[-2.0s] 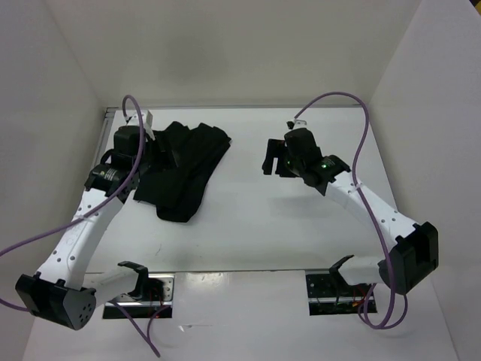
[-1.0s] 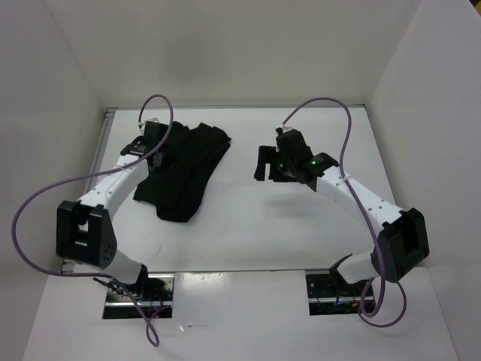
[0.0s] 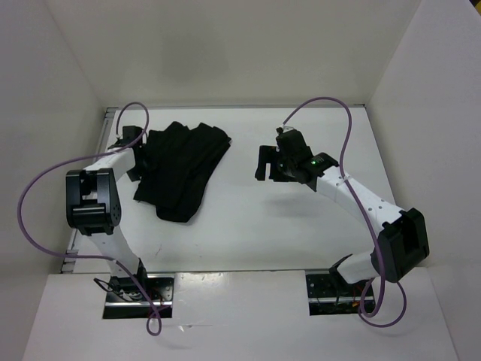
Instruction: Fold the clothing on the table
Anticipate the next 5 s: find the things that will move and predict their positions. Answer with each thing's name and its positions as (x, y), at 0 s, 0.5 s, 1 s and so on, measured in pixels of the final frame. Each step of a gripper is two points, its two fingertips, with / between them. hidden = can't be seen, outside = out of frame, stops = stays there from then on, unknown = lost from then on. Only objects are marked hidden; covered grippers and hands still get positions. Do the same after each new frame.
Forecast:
black pleated skirt: (181, 168) (187, 167) (217, 181) (227, 183) (230, 180) (231, 180) (230, 180) (229, 179) (227, 178) stops
robot's left gripper: (140, 178)/(153, 171) (154, 170)/(154, 170) (243, 148)/(248, 150) (231, 161)/(239, 161) (199, 194)/(204, 193) (196, 198)/(201, 197) (196, 198)/(201, 196) (199, 193)/(204, 191) (201, 209)/(204, 208) (196, 223)/(196, 223) (191, 217)/(191, 217)
robot's right gripper: (256, 175)/(278, 176) (257, 175)/(279, 176) (279, 156)/(302, 160) (288, 154)/(310, 160) (275, 183)/(286, 184) (267, 203)/(276, 203) (265, 203)/(267, 203) (258, 179)/(258, 179) (252, 186)/(252, 186) stops

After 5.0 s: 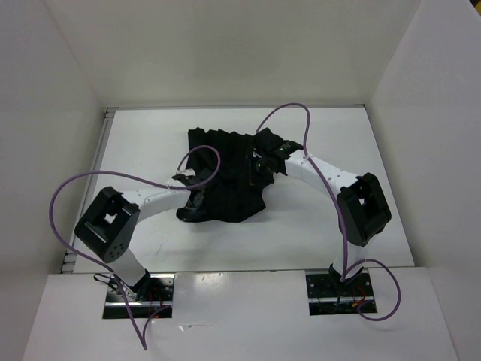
black pleated skirt: (226, 175) (228, 174) (239, 173) (250, 171) (256, 174) (256, 174) (255, 166) (243, 150) (230, 122) (253, 171) (256, 170)
robot's left gripper: (191, 217)/(191, 217) (188, 212)/(188, 212) (187, 209)/(187, 209) (189, 207)/(189, 207) (199, 174)/(211, 170) (197, 179)/(210, 176) (184, 192)/(193, 188) (178, 196)/(186, 191) (173, 195)/(181, 189) (185, 204)/(193, 198) (200, 199)/(206, 195)
robot's right gripper: (249, 188)/(249, 188) (255, 189)/(255, 189) (274, 186)/(274, 186) (292, 192)/(292, 192) (295, 199)/(305, 201) (292, 202)/(304, 205) (297, 180)/(297, 180) (243, 162)/(243, 162) (263, 88)/(263, 88) (294, 198)/(294, 198) (293, 193)/(293, 193)

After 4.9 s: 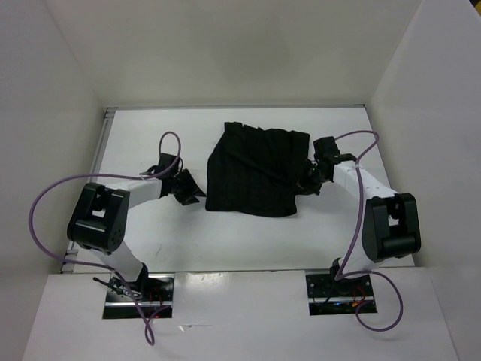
black pleated skirt: (256, 170) (258, 170) (253, 161) (239, 181) (225, 202) (234, 131) (237, 154) (237, 171) (238, 172) (241, 171) (242, 171)
robot's left gripper: (199, 200)/(205, 195) (218, 198)/(221, 196) (211, 181)/(211, 181) (190, 128)/(190, 128) (179, 140)/(179, 140) (183, 109)/(183, 109) (186, 184)/(195, 178) (180, 206)/(194, 194) (191, 212)/(198, 207) (204, 211)/(204, 211) (205, 211)/(205, 211)
robot's right gripper: (293, 193)/(293, 193) (294, 193)/(294, 193) (298, 172)/(298, 172) (306, 130)/(306, 130) (293, 152)/(293, 152) (291, 110)/(291, 110) (286, 181)/(290, 183) (291, 191)/(300, 198) (293, 199)/(302, 205) (291, 202)/(299, 208) (292, 208)/(294, 209)

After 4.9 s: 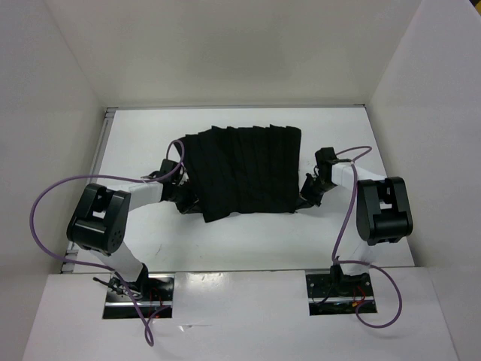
black pleated skirt: (241, 171) (242, 170) (241, 169) (238, 180) (227, 188) (223, 180) (231, 170) (229, 183) (221, 185) (221, 174) (222, 164)
robot's left gripper: (205, 211)/(205, 211) (206, 211)/(206, 211) (205, 195)/(205, 195) (199, 190)/(199, 190) (188, 192)/(188, 192) (180, 181)/(180, 181) (188, 160)/(188, 160) (176, 193)/(176, 193) (172, 203)/(172, 203) (169, 183)/(169, 183) (152, 154)/(162, 138)
robot's right gripper: (294, 207)/(294, 208) (294, 208)/(299, 211) (294, 191)/(294, 191) (288, 192)/(288, 192) (287, 197)/(287, 197) (283, 183)/(283, 183) (285, 188)/(285, 188) (287, 205)/(287, 205) (275, 184)/(275, 184) (261, 165)/(261, 165) (270, 139)/(284, 147)

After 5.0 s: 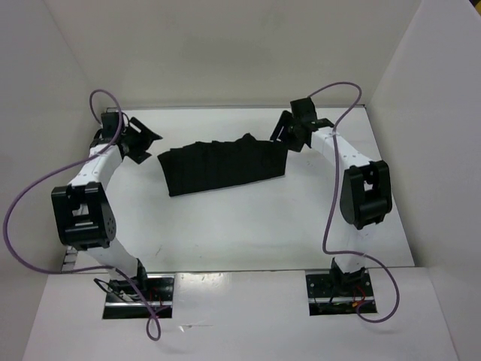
black pleated skirt: (222, 164) (222, 164) (222, 164) (222, 164) (223, 163) (223, 162) (223, 163) (225, 163) (227, 167) (230, 171) (232, 175)
robot's left gripper: (151, 153)/(161, 138) (176, 166)/(179, 163) (184, 172)/(184, 172) (184, 171)/(184, 171) (184, 171)/(184, 171) (185, 170)/(185, 170) (185, 170)/(185, 170) (185, 170)/(185, 170) (187, 171)/(187, 171) (182, 170)/(191, 163) (189, 159)/(198, 153)
robot's right gripper: (271, 139)/(286, 146) (269, 150)/(282, 154) (261, 152)/(273, 155) (261, 159)/(267, 160) (259, 159)/(268, 161) (262, 159)/(272, 161) (268, 162)/(269, 162) (273, 154)/(273, 154) (285, 182)/(285, 182) (290, 182)/(308, 188) (281, 191)/(299, 199)

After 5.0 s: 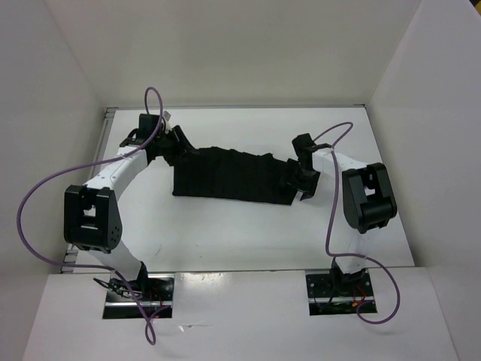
robot's left gripper: (189, 159)/(198, 153) (205, 169)/(213, 166) (231, 183)/(231, 183) (237, 187)/(237, 187) (261, 191)/(262, 191) (198, 151)/(199, 151) (197, 180)/(197, 180) (206, 181)/(206, 181) (205, 181)/(205, 181) (201, 145)/(204, 144) (212, 188)/(213, 188)
robot's right gripper: (282, 191)/(300, 199) (277, 190)/(277, 190) (277, 189)/(277, 189) (278, 169)/(278, 169) (268, 161)/(268, 161) (270, 165)/(270, 165) (257, 161)/(257, 161) (221, 172)/(221, 172) (203, 178)/(210, 179) (224, 142)/(232, 144) (229, 172)/(238, 176)

